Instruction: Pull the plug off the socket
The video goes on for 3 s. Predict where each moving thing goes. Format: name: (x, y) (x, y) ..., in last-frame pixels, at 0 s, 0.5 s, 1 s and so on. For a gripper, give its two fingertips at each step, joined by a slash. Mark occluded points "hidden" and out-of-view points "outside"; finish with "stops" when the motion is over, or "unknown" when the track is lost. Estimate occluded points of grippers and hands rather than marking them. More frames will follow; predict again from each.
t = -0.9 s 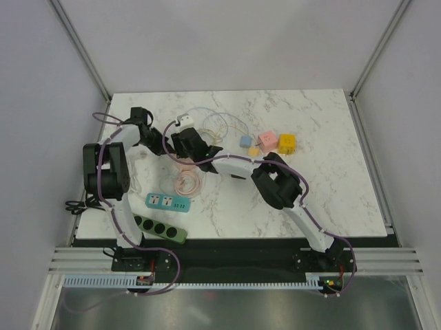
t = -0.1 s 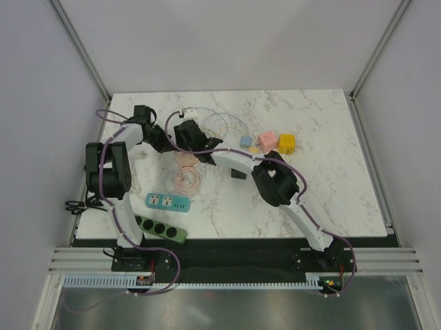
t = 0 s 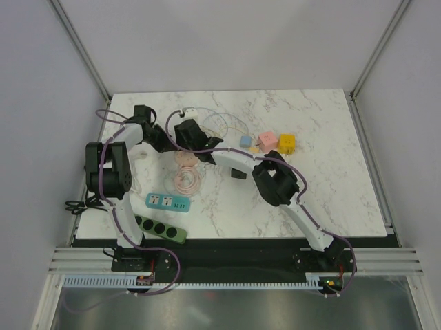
teal plug: hidden hidden (207, 128) (231, 146) (264, 170) stops
thin yellow cable: (219, 135) (217, 135) (215, 135) (218, 142) (223, 151) stops
robot's left gripper: (178, 149)/(178, 149) (179, 150)/(179, 150) (177, 151)/(177, 151) (177, 145)/(177, 145) (178, 144)/(178, 144) (182, 145)/(184, 142) (191, 141)/(205, 135)
robot's right gripper: (177, 141)/(187, 139) (174, 136)/(184, 132) (186, 129)/(196, 126) (236, 142)/(244, 141) (258, 167)/(267, 166) (259, 169)/(278, 168) (252, 160)/(273, 157)

